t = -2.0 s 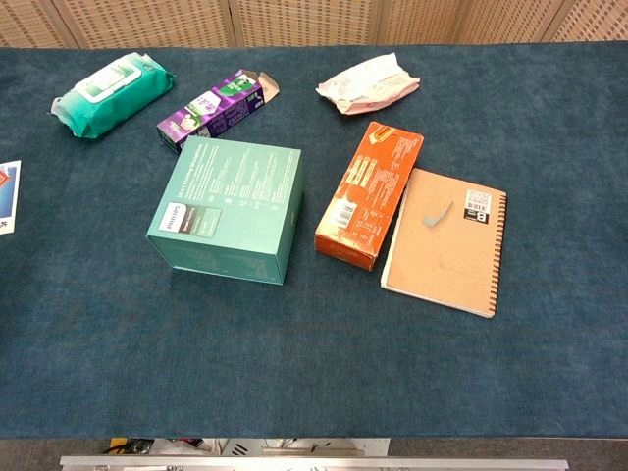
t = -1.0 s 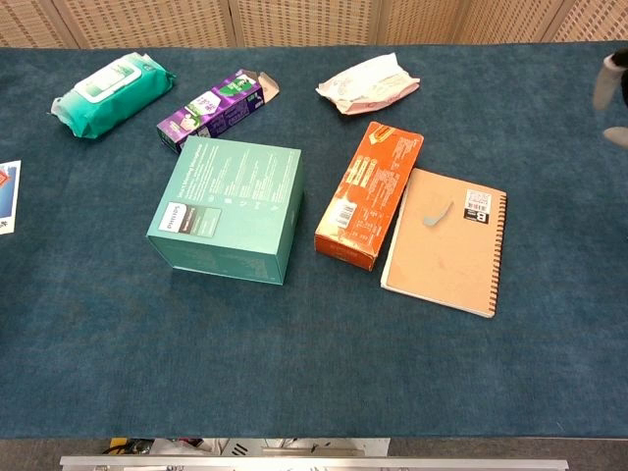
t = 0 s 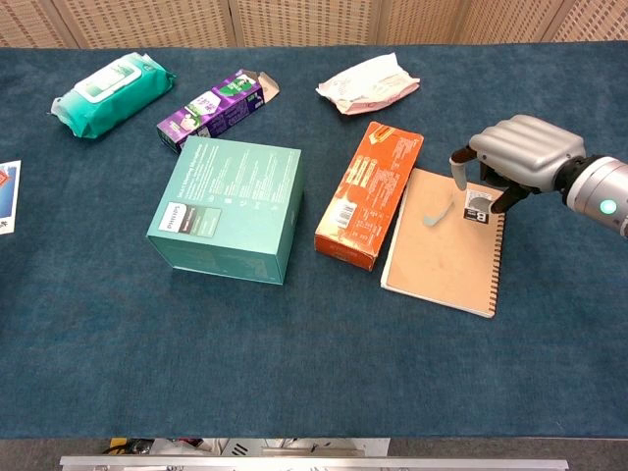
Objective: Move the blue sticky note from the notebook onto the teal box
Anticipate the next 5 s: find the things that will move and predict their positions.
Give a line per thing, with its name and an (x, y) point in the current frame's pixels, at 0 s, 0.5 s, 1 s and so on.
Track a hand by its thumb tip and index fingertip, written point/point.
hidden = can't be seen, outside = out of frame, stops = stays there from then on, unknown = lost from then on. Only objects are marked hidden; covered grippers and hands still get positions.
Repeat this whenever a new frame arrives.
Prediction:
light blue sticky note: (439, 215) (439, 215) (439, 215) (437, 213) (433, 201) (402, 140) (329, 140) (280, 164) (251, 173) (238, 176) (240, 176)
right robot hand: (473, 203)/(462, 187) (459, 212)/(448, 199) (452, 211)/(446, 203) (449, 210)/(446, 205) (446, 200)/(443, 196) (416, 140)/(413, 135) (345, 137)/(341, 133) (294, 163)/(290, 158) (267, 170)/(262, 164) (250, 169)/(243, 163) (252, 179)/(240, 170)

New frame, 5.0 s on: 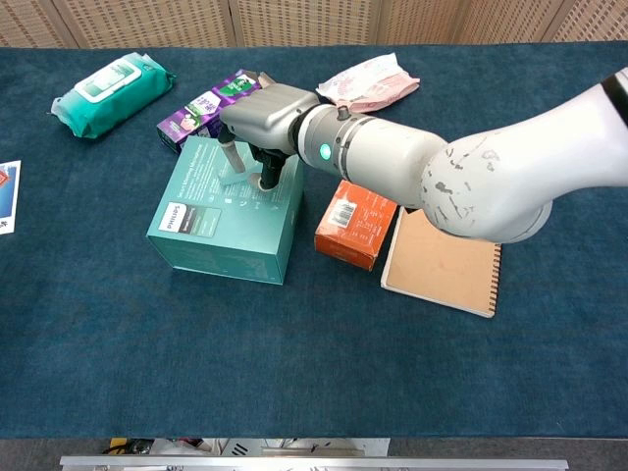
left robot hand: outside outside outside (77, 175)/(134, 134) (165, 172)/(220, 154) (198, 181)/(247, 167) (191, 197)/(237, 182) (181, 200)/(226, 186) (177, 207)/(223, 192) (174, 210)/(220, 196) (174, 213)/(222, 200)
right robot hand: (252, 179)/(240, 170) (258, 182)/(247, 176) (310, 118)/(300, 108) (426, 55)/(416, 44) (476, 65)/(466, 55) (484, 72)/(474, 62) (489, 74)/(481, 64) (489, 75)/(480, 66) (489, 75)/(481, 65) (491, 73)/(482, 63) (494, 73)/(486, 63)

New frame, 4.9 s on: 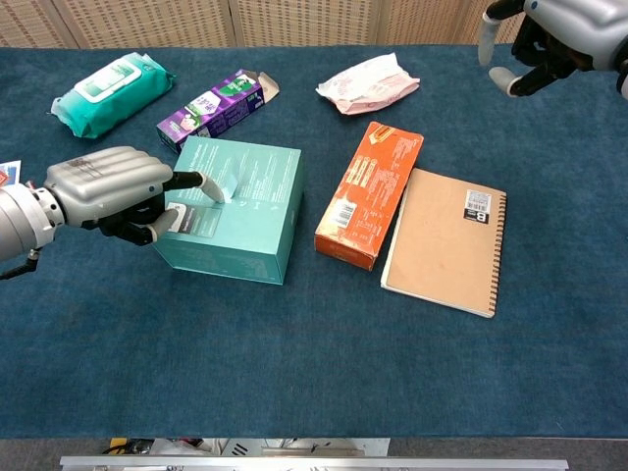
left robot hand: (174, 213)/(222, 200) (174, 213)/(221, 200) (168, 208)/(214, 192) (176, 209)/(222, 195) (182, 207)/(227, 193) (182, 204)/(226, 191) (174, 206)/(219, 192) (170, 211)/(215, 197) (170, 216)/(216, 202) (171, 219)/(217, 205) (150, 194)/(200, 172)
right robot hand: (493, 73)/(485, 63) (498, 73)/(489, 62) (496, 73)/(488, 63) (502, 71)/(493, 62) (506, 71)/(497, 62) (511, 68)/(502, 59) (508, 71)/(499, 61) (507, 70)/(498, 60) (508, 69)/(499, 59) (511, 70)/(502, 60) (551, 54)/(543, 41)

